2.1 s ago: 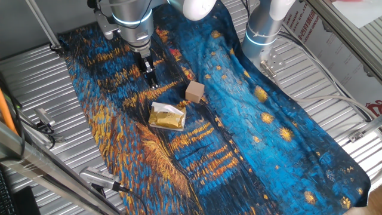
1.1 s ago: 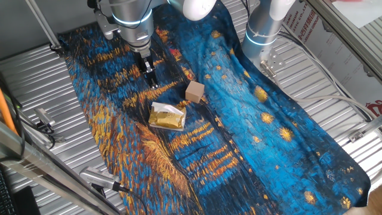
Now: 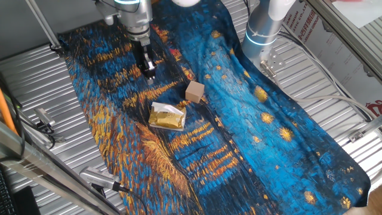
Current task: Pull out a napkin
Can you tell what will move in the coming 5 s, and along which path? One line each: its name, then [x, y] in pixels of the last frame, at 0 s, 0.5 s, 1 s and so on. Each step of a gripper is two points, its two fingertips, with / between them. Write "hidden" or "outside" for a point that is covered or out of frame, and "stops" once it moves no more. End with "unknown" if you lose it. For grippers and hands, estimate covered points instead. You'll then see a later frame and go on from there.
gripper: [150, 83]/[146, 78] [150, 86]/[150, 86] [151, 90]/[151, 90] [151, 94]/[151, 94] stops

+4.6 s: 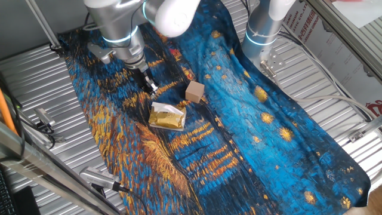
gripper: [152, 96]/[152, 96] [152, 96]/[152, 96] [152, 97]/[152, 97] [155, 101]/[155, 101] [162, 108]/[162, 108] [163, 108]/[163, 107] [166, 113]/[160, 103] [165, 115]/[159, 94] [164, 114]/[160, 91] [165, 112]/[161, 93] [164, 110]/[162, 100]

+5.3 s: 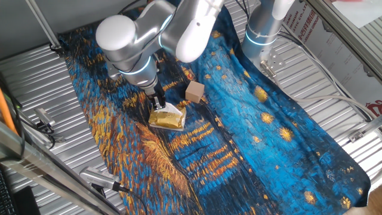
white paper napkin: [168, 110] [168, 107] [168, 103] [171, 101] [171, 99] [179, 113] [192, 125] [192, 128] [191, 133] [190, 141] [188, 141]
gripper: [164, 106]/[163, 103] [163, 102]/[163, 102] [163, 94]/[163, 94] [164, 90]/[164, 90] [166, 93]/[166, 93] [174, 109]/[174, 109] [187, 120]/[187, 120] [186, 124]/[186, 124] [186, 130]/[186, 130] [187, 130]/[186, 128] [188, 134]/[185, 124]

